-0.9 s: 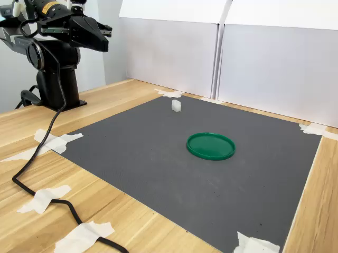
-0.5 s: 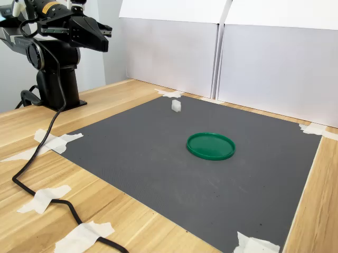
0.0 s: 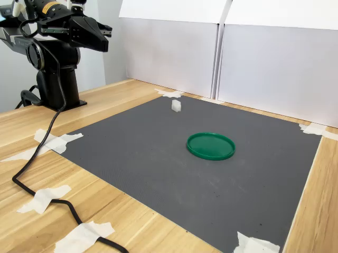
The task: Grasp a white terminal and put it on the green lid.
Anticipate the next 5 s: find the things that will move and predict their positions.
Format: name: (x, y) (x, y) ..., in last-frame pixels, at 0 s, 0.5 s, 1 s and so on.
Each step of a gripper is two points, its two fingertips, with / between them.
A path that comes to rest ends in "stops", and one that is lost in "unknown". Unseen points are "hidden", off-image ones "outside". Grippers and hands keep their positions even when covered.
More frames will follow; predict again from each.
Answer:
gripper: (106, 49)/(106, 49) (106, 49)/(106, 49) (107, 51)/(107, 51) (115, 55)/(115, 55) (126, 55)/(125, 56) (135, 43)/(127, 47) (142, 48)/(131, 56) (157, 60)/(156, 67) (173, 79)/(173, 88) (179, 90)/(174, 101) (179, 97)/(173, 108)

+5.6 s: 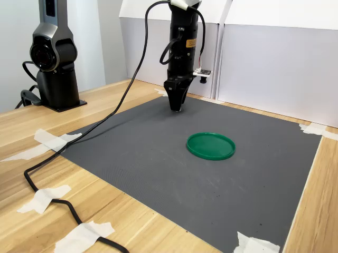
white terminal block: (176, 106) (175, 105) (174, 104) (188, 100) (201, 109) (206, 132) (207, 138) stops
gripper: (180, 102)/(175, 109) (179, 103)/(175, 108) (178, 104)/(177, 106) (191, 98)/(189, 101) (208, 110)/(206, 113) (213, 135)/(212, 138) (213, 138)/(210, 145) (221, 131)/(212, 143) (238, 53)/(222, 61) (156, 43)/(156, 43) (113, 62)/(113, 62)

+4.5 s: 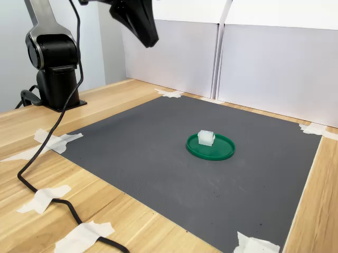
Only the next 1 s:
gripper: (156, 43)/(156, 43) (113, 62)/(113, 62) (107, 70)/(107, 70)

